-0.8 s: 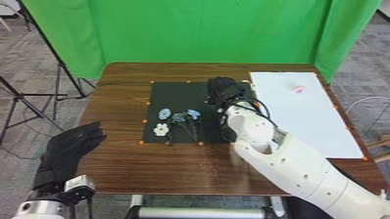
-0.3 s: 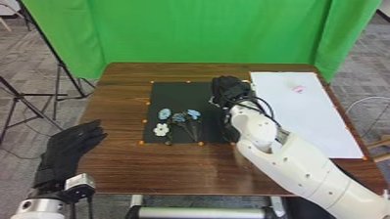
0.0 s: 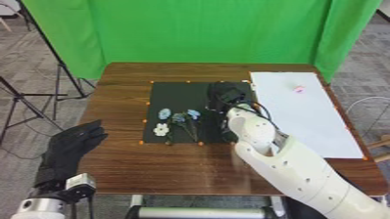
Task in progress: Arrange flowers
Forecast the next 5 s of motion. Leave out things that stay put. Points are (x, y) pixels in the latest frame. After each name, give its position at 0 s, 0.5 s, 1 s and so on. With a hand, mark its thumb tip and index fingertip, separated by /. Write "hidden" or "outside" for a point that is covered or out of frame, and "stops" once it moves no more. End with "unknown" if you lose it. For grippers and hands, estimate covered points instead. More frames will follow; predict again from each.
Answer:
right hand: (210, 108)/(209, 98) (211, 109)/(208, 99) (215, 110)/(213, 99) (249, 101)/(247, 92) (283, 92)/(280, 86) (309, 86)/(305, 83) (301, 94)/(297, 90) (294, 100)/(291, 96) (293, 99)/(289, 95) (298, 95)/(293, 91) (306, 106)/(303, 101)

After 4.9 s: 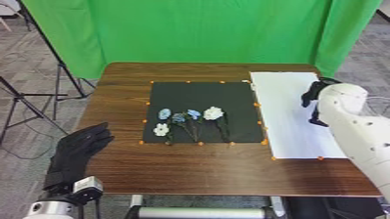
small pink flower: hidden hidden (303, 105) hidden hidden hidden (267, 100) (238, 122) (235, 124) (232, 126) (232, 126)
right hand: (306, 106)/(303, 100) (307, 108)/(303, 101) (305, 108)/(301, 102) (297, 108)/(293, 102) (293, 108)/(290, 102) (292, 108)/(287, 102) (269, 106)/(266, 100) (236, 130)/(240, 120) (233, 131)/(239, 122) (230, 133)/(237, 123) (257, 134)/(262, 123)

